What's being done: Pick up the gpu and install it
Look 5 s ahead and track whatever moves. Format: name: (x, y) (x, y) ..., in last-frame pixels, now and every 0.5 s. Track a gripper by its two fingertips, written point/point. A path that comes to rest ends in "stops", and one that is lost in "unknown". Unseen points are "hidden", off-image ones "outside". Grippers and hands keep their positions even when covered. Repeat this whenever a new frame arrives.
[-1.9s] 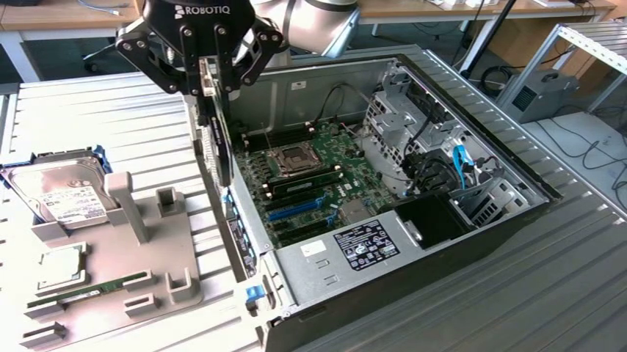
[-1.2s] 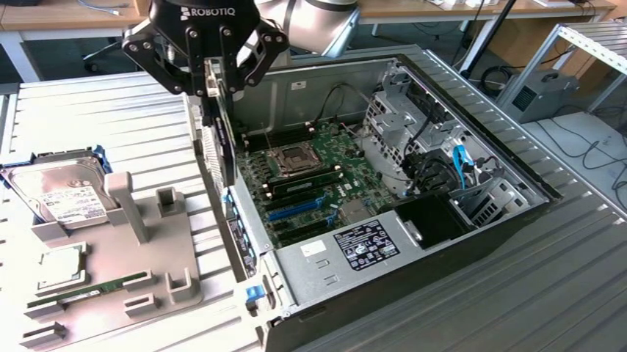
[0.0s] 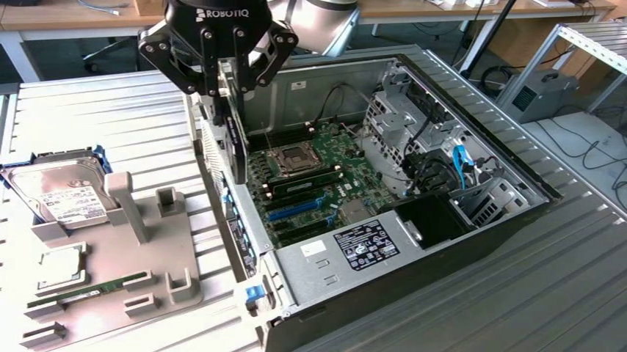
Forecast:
graphics card: (233, 132) (237, 132) (242, 132) (246, 132) (250, 131) (256, 131) (265, 131) (273, 130) (287, 134) (308, 143) (311, 143)
gripper: (238, 118)/(223, 120) (242, 117)/(226, 119) (246, 117)/(231, 119) (249, 116)/(234, 118) (253, 116)/(238, 118) (256, 115)/(241, 118) (260, 115)/(245, 117) (269, 114)/(255, 116) (286, 114)/(273, 116) (307, 128)/(295, 130) (311, 130)/(299, 132)

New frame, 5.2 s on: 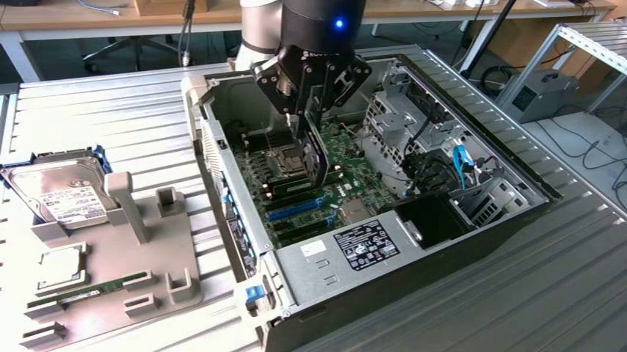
graphics card: (312, 144) (314, 144) (316, 145) (318, 146) (320, 147) (322, 147) (325, 148) (327, 148) (329, 148) stops
gripper: (312, 130)/(300, 132) (314, 131)/(302, 133) (315, 132)/(304, 134) (318, 132)/(306, 135) (320, 133)/(308, 135) (322, 134)/(310, 135) (324, 134)/(312, 136) (325, 134)/(314, 136) (327, 135)/(316, 137) stops

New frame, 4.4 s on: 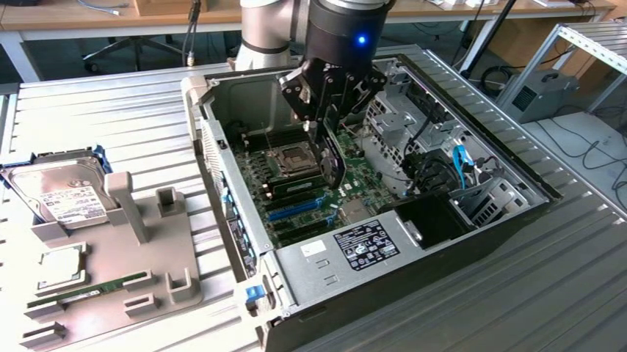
gripper: (329, 135)/(318, 137) (331, 136)/(320, 138) (334, 136)/(323, 138) (336, 137)/(325, 139) (338, 138)/(327, 140) (340, 139)/(329, 141) (340, 138)/(330, 140) (339, 135)/(329, 137) (337, 131)/(327, 132) stops

